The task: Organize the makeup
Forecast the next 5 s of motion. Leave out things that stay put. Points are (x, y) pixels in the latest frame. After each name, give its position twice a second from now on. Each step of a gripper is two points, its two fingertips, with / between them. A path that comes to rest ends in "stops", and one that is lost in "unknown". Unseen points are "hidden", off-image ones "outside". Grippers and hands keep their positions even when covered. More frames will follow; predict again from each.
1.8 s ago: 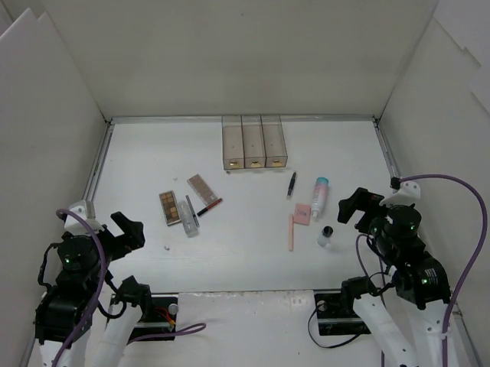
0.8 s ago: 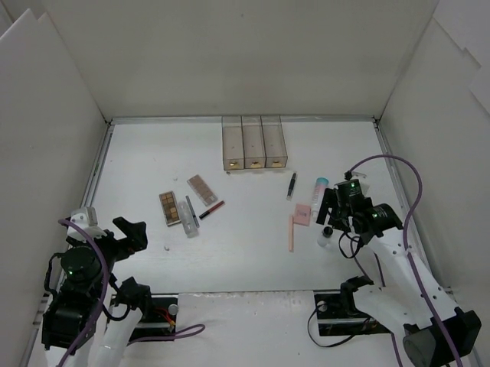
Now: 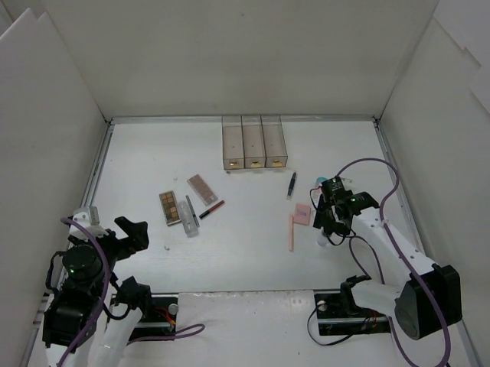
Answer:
small clear bottle with black cap: (325, 236) (324, 219) (307, 169) (287, 142) (278, 144) (275, 151) stops
robot's left gripper: (117, 231)/(145, 222) (118, 231)/(146, 222) (123, 226)/(152, 219) (130, 214)/(160, 207) (129, 214)/(158, 207) (131, 214)/(160, 207) (142, 211)/(169, 203) (164, 213)/(185, 206) (182, 216)/(198, 211) (187, 225)/(195, 222) (183, 210)/(192, 208)
robot's right gripper: (320, 228)/(333, 231) (322, 228)/(328, 230) (308, 154)/(314, 154) (280, 132)/(285, 130) (274, 136)/(279, 134) (271, 146)/(276, 144) (267, 148)/(279, 144) (279, 128)/(298, 122) (286, 138)/(305, 132) (282, 143)/(301, 137) (277, 141)/(296, 136)

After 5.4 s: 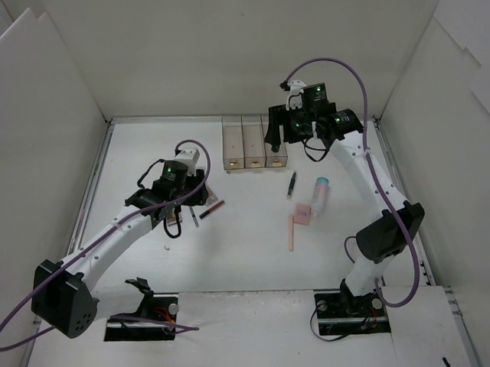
clear plastic bottle: hidden (226, 176) (239, 171) (243, 167) (258, 142) (270, 126) (274, 136) (274, 138) stops
robot's left gripper: (198, 193)/(207, 194) (225, 170)/(232, 175) (237, 173)/(244, 179) (239, 174)/(246, 180) (220, 168)/(244, 182) (181, 195)/(209, 200) (173, 205)/(201, 207) (174, 207)/(202, 209) (175, 208)/(203, 210) (181, 205)/(208, 209) (195, 199)/(220, 204)
robot's right gripper: (266, 140)/(281, 136) (246, 151)/(257, 147) (239, 155)/(248, 151) (241, 156)/(244, 155) (254, 141)/(258, 140) (267, 111)/(273, 110) (269, 120)/(274, 119) (270, 126)/(275, 126) (267, 131)/(277, 130) (278, 129)/(295, 128) (315, 155)/(332, 158)

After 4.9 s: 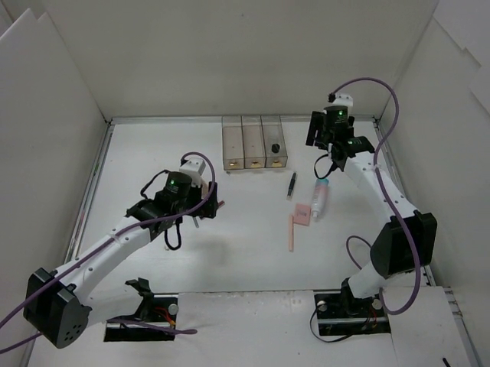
pink and teal bottle: (319, 198) (319, 198) (309, 190) (297, 182) (282, 178) (271, 183) (264, 187) (260, 187) (255, 187) (252, 187) (251, 188)
robot's left gripper: (192, 200)/(218, 205) (199, 198)/(223, 204) (201, 198)/(224, 203) (209, 197)/(231, 205) (227, 188)/(245, 198) (227, 182)/(245, 186) (224, 177)/(239, 171) (231, 177)/(243, 168) (236, 178)/(246, 170) (242, 174)/(246, 170) (243, 174)/(247, 170)
robot's right gripper: (312, 137)/(329, 139) (316, 176)/(330, 181) (315, 189)/(324, 193) (310, 184)/(319, 186) (272, 171)/(280, 169) (257, 177)/(264, 173) (250, 184)/(255, 177) (245, 185)/(250, 178) (241, 185)/(245, 177) (238, 185)/(242, 177) (236, 187)/(244, 173)

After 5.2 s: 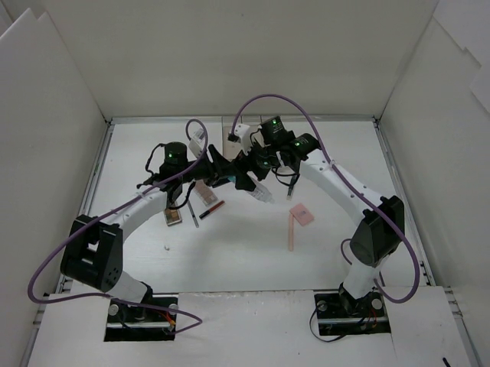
pink and teal bottle: (250, 188) (235, 166) (228, 146) (229, 138) (230, 135) (232, 135) (231, 135) (231, 135) (230, 135) (230, 135) (245, 125)
robot's left gripper: (239, 176)/(243, 171) (220, 158)/(222, 152) (212, 141)/(213, 136) (212, 134)/(212, 128) (216, 131)/(215, 126) (218, 131)/(217, 126) (217, 131)/(217, 126) (217, 130)/(217, 125) (216, 130)/(216, 125) (216, 129)/(215, 124) (209, 147)/(215, 139)
robot's right gripper: (236, 187)/(246, 171) (262, 155)/(274, 147) (253, 144)/(260, 147) (249, 139)/(254, 144) (245, 133)/(247, 137) (242, 136)/(242, 138) (241, 137)/(242, 139) (240, 137)/(241, 140) (239, 138)/(240, 141) (238, 140)/(239, 142) (251, 130)/(252, 132)

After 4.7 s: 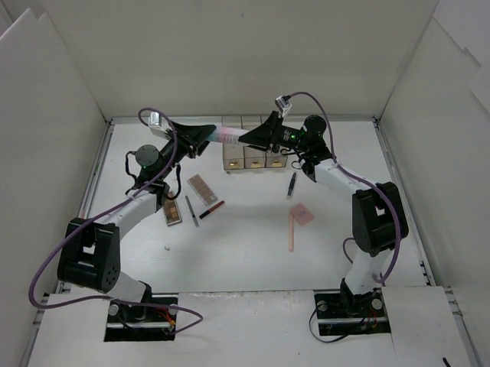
pink and teal bottle: (230, 135) (256, 116) (274, 109) (283, 113) (278, 116) (274, 124) (274, 124) (275, 126) (275, 126) (275, 126) hidden
robot's left gripper: (216, 131)/(216, 126) (195, 155)/(207, 147) (158, 177)/(182, 172) (135, 195)/(164, 190) (133, 200)/(162, 195) (134, 200)/(163, 195) (134, 200)/(163, 195) (135, 201)/(164, 197) (135, 201)/(164, 197) (136, 204)/(165, 197) (139, 208)/(165, 198)
robot's right gripper: (239, 139)/(240, 142) (263, 116)/(265, 119) (277, 107)/(285, 107) (282, 109)/(291, 107) (276, 114)/(285, 111) (271, 122)/(279, 118) (271, 121)/(279, 118) (270, 120)/(280, 117) (268, 120)/(281, 115) (274, 106)/(293, 99) (260, 146)/(277, 137)

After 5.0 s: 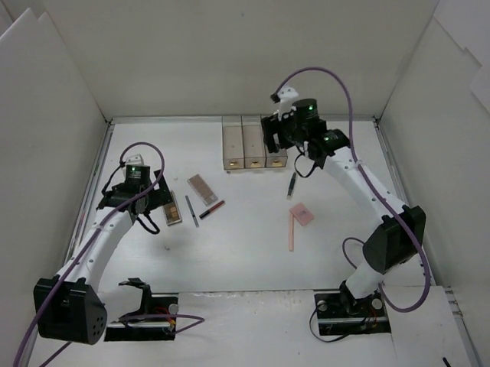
long rosy nude palette: (202, 190) (202, 190) (202, 190) (204, 186) (223, 151) (253, 134) (252, 141) (254, 148) stops
brown eyeshadow palette: (170, 208) (170, 208) (170, 208) (170, 208) (170, 208) (170, 208) (170, 208) (170, 208) (169, 209) (170, 204) (208, 142)
robot's left gripper: (140, 208)/(166, 199) (132, 203)/(160, 194) (134, 207)/(162, 200) (134, 208)/(162, 201) (134, 208)/(162, 201) (134, 208)/(162, 201) (137, 210)/(165, 203) (149, 212)/(174, 204) (158, 212)/(180, 204) (164, 212)/(175, 208) (201, 135)/(211, 132)
robot's right gripper: (264, 140)/(282, 131) (214, 199)/(228, 186) (199, 204)/(215, 192) (202, 198)/(211, 192) (219, 155)/(229, 150) (248, 135)/(259, 133) (246, 144)/(259, 143) (247, 145)/(264, 143) (261, 146)/(279, 144) (272, 157)/(290, 155) (300, 171)/(319, 171)

